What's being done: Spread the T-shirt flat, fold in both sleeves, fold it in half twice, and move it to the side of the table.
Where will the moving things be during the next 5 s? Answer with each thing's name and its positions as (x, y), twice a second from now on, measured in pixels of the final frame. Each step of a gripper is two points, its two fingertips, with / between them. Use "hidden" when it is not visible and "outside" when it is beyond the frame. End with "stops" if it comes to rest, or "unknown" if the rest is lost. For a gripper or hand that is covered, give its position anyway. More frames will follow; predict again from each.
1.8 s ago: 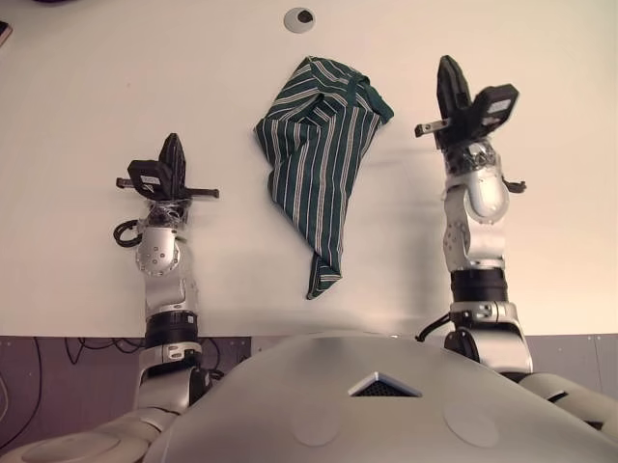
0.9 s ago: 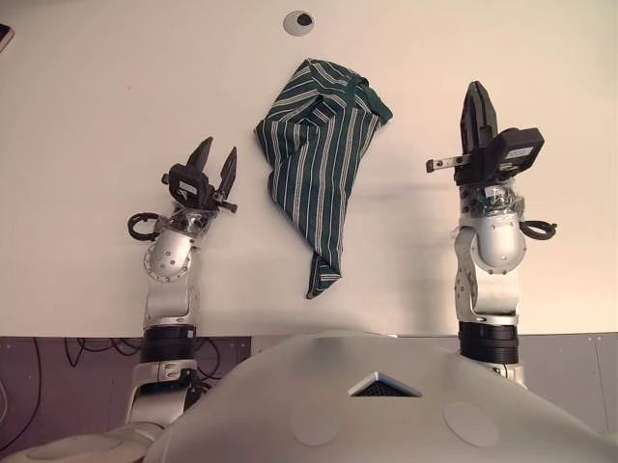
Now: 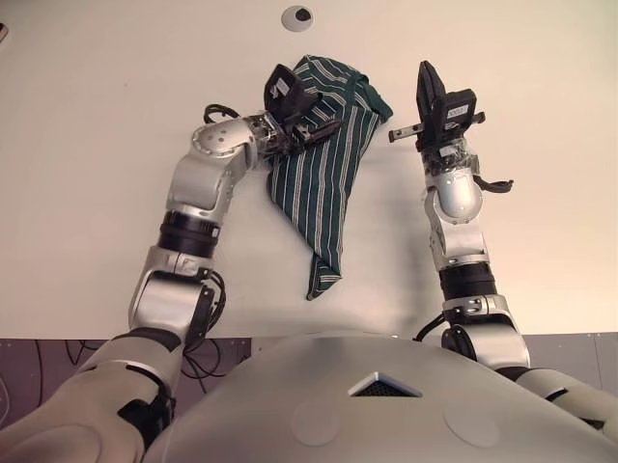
green striped T-shirt: (320, 156) (320, 156) (288, 200) (275, 209) (263, 218) (263, 218) (263, 218) (263, 218) (263, 218) (267, 217) (267, 213)
left gripper: (321, 93)/(342, 123) (327, 123)/(344, 138) (289, 178)/(295, 188) (293, 140)/(297, 160) (296, 102)/(300, 131) (307, 109)/(311, 129) (294, 114)/(298, 134) (288, 117)/(292, 138) (293, 120)/(297, 146) (304, 122)/(306, 146) (297, 125)/(299, 131)
right gripper: (422, 62)/(427, 61) (406, 59)/(410, 58) (417, 54)/(423, 53) (415, 54)/(421, 54) (413, 55)/(418, 54) (410, 53)/(414, 52) (407, 55)/(412, 54) (406, 56)/(411, 55) (405, 57)/(409, 56) (400, 58)/(405, 57) (396, 57)/(401, 56)

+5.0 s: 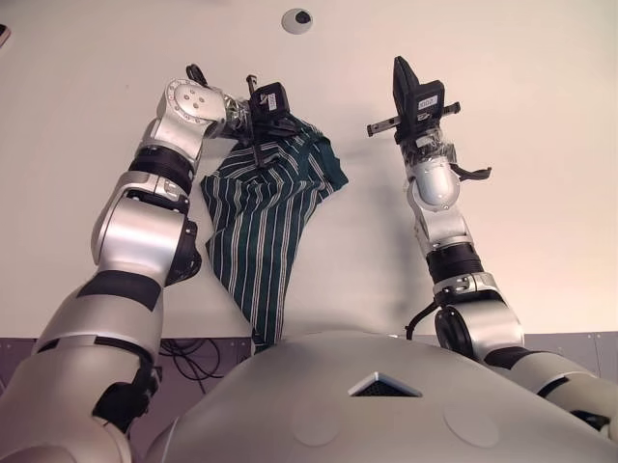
green striped T-shirt: (267, 213) (275, 173) (281, 132) (291, 112) (298, 104) (297, 104) (297, 104) (296, 104) (296, 104) (308, 88) (322, 59)
left gripper: (297, 125)/(299, 131) (281, 47)/(284, 50) (251, 0)/(256, 1) (268, 2)/(271, 9) (287, 3)/(287, 16) (283, 3)/(283, 15) (279, 3)/(279, 15) (277, 3)/(276, 14) (278, 3)/(277, 14) (263, 2)/(265, 9) (241, 0)/(246, 0)
right gripper: (396, 57)/(401, 56) (393, 61)/(398, 60) (409, 51)/(414, 50) (406, 78)/(416, 61) (394, 104)/(407, 76) (383, 106)/(398, 79) (373, 108)/(389, 83) (365, 108)/(378, 87) (359, 104)/(366, 92) (392, 61)/(397, 57) (448, 0)/(456, 0)

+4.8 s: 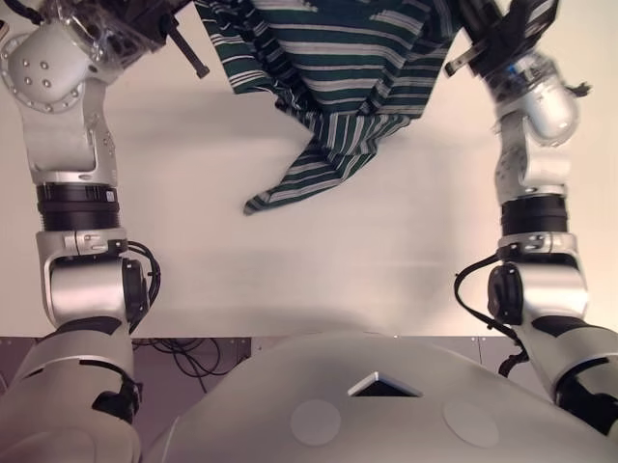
green striped T-shirt: (326, 65) (315, 51) (304, 38) (293, 24) (347, 50) (402, 76) (447, 107) (457, 159) (448, 162) (440, 163) (437, 160)
left gripper: (241, 0)/(246, 0) outside outside outside outside outside (274, 91)/(275, 97) (374, 127)/(374, 132) (398, 133)/(398, 139) (395, 133)/(394, 140) (322, 123)/(321, 129)
right gripper: (448, 0)/(456, 0) outside outside outside outside outside (480, 142)/(480, 135) (439, 287)/(439, 282) (434, 289)/(433, 283) (422, 279)/(421, 273) (390, 243)/(390, 236)

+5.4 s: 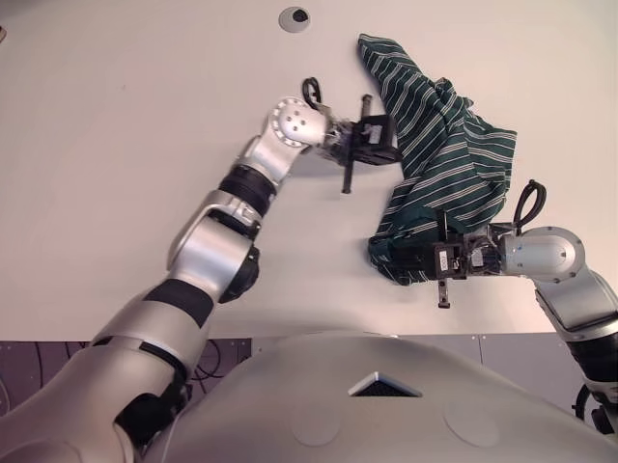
green striped T-shirt: (439, 162) (433, 152) (364, 145) (308, 160) (301, 176) (300, 179) (286, 183) (267, 188) (265, 187) (263, 186) (283, 147)
left gripper: (402, 152)/(401, 159) (419, 164)/(417, 170) (331, 163)/(329, 169) (287, 193)/(287, 204) (331, 185)/(327, 206) (383, 174)/(373, 193) (351, 179)/(340, 191) (314, 167)/(300, 181) (313, 166)/(299, 173) (316, 164)/(305, 167) (300, 118)/(295, 120)
right gripper: (388, 258)/(388, 251) (394, 265)/(394, 259) (395, 235)/(395, 228) (399, 237)/(400, 229) (396, 264)/(397, 257) (384, 276)/(385, 269) (376, 270)/(377, 264) (373, 262)/(374, 256) (371, 259)/(372, 253) (369, 258)/(370, 252) (402, 187)/(404, 183)

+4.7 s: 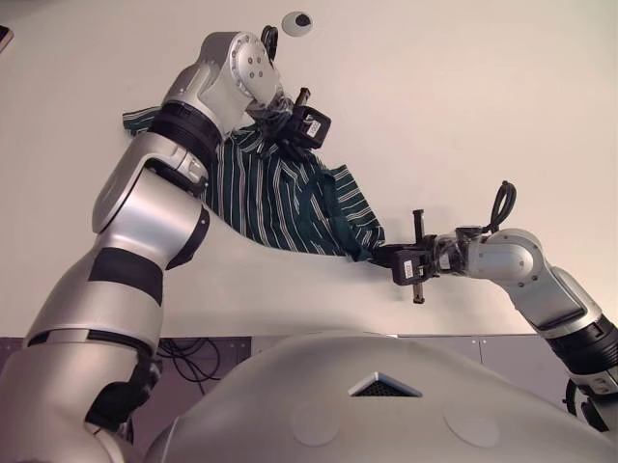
green striped T-shirt: (263, 186) (297, 121) (331, 56) (303, 25) (297, 17) (286, 13) (309, 10) (307, 23) (320, 138) (329, 220) (329, 229)
left gripper: (318, 162)/(310, 165) (287, 88)/(285, 90) (257, 15)/(261, 15) outside outside outside outside (128, 0)/(128, 0) (190, 168)/(190, 172) (233, 302)/(233, 317) (232, 281)/(231, 299)
right gripper: (368, 258)/(369, 252) (425, 140)/(427, 137) (481, 23)/(486, 23) outside outside outside outside (476, 0)/(479, 0) (445, 182)/(446, 178) (423, 315)/(422, 298) (418, 286)/(417, 266)

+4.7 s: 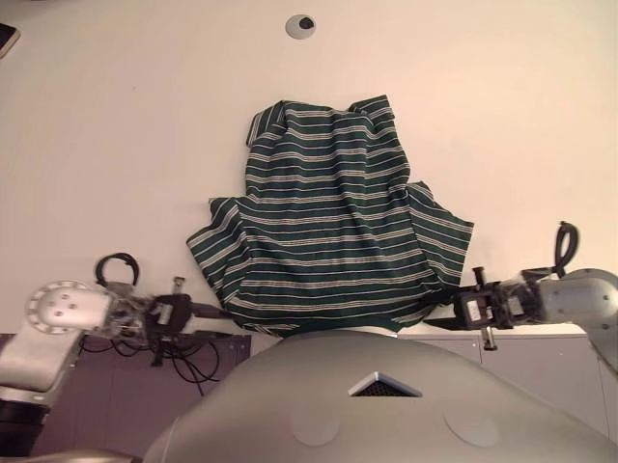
green striped T-shirt: (329, 227) (329, 230) (329, 234) (328, 239) (327, 242) (326, 239) (324, 235) (321, 229) (319, 226) (319, 223) (317, 214)
left gripper: (235, 315)/(234, 337) (230, 258)/(230, 273) (226, 200)/(226, 210) (236, 166)/(236, 172) (252, 161)/(252, 168) (245, 150)/(245, 157) (238, 139)/(238, 146) (251, 124)/(251, 131) (254, 121)/(254, 128) (241, 136)/(241, 142) (225, 154)/(226, 161)
right gripper: (423, 322)/(421, 298) (415, 262)/(415, 245) (407, 203)/(408, 192) (396, 180)/(398, 173) (384, 187)/(385, 180) (377, 155)/(379, 148) (371, 123)/(374, 116) (362, 114)/(365, 108) (355, 112)/(358, 106) (355, 118)/(358, 112) (361, 121)/(364, 115)

